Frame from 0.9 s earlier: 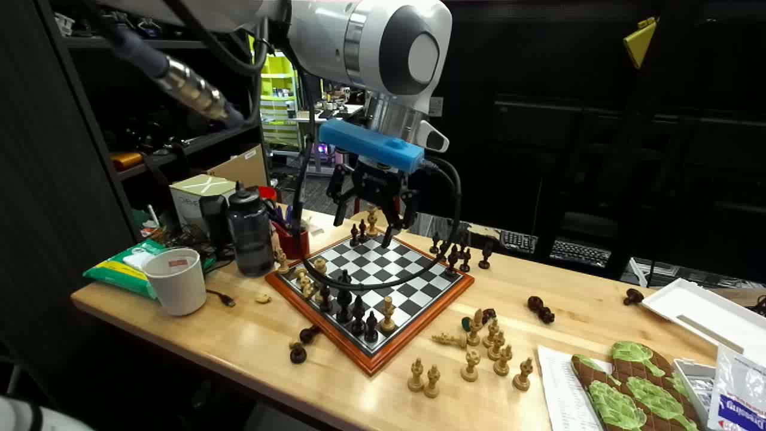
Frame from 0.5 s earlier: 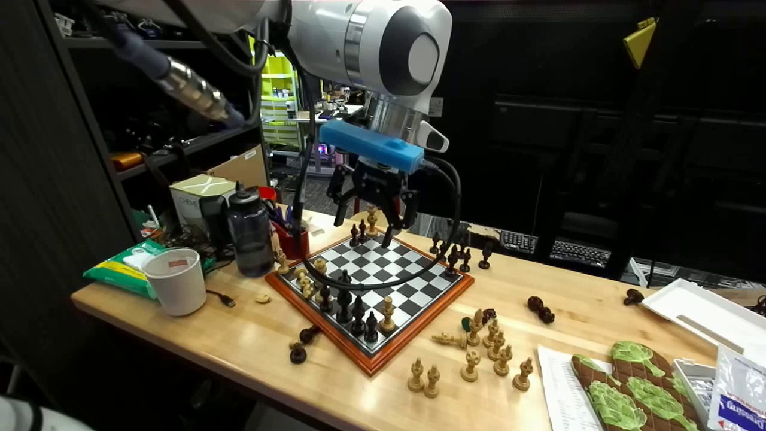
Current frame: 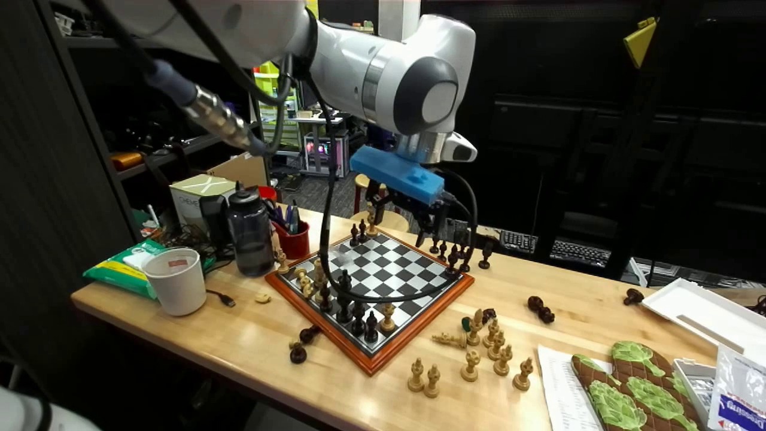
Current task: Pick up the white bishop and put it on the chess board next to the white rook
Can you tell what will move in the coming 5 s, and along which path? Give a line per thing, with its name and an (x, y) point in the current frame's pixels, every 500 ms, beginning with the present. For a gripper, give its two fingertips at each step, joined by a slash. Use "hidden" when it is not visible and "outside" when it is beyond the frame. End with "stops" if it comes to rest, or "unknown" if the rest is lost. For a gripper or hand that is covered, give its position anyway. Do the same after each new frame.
gripper: (418, 246)/(380, 226) (476, 243)/(440, 223) (495, 246)/(459, 225) (505, 253)/(468, 233) (495, 279)/(459, 255) (485, 286)/(450, 261) (500, 301)/(464, 272) (502, 314)/(466, 284) (496, 317)/(462, 286) (497, 322)/(463, 292) (498, 329)/(464, 299)

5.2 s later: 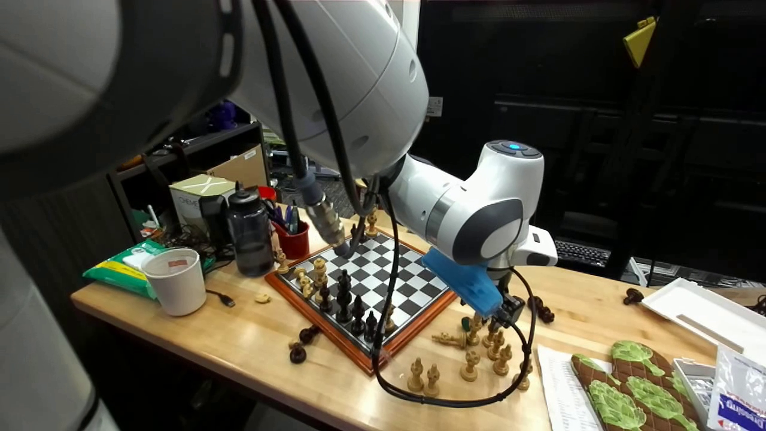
white wooden bishop: (475, 328) (475, 327) (475, 321) (452, 299) (428, 277) (412, 280) (397, 287) (383, 294) (377, 297) stops
gripper: (493, 329)/(465, 305) (481, 324)/(473, 317) (481, 316)/(474, 311) (466, 286)/(458, 282) (433, 268)/(425, 264) (410, 272)/(402, 269) (397, 281)/(389, 278) (389, 286)/(381, 283) (381, 289)/(373, 287) (385, 291)/(369, 286) (396, 289)/(361, 278)

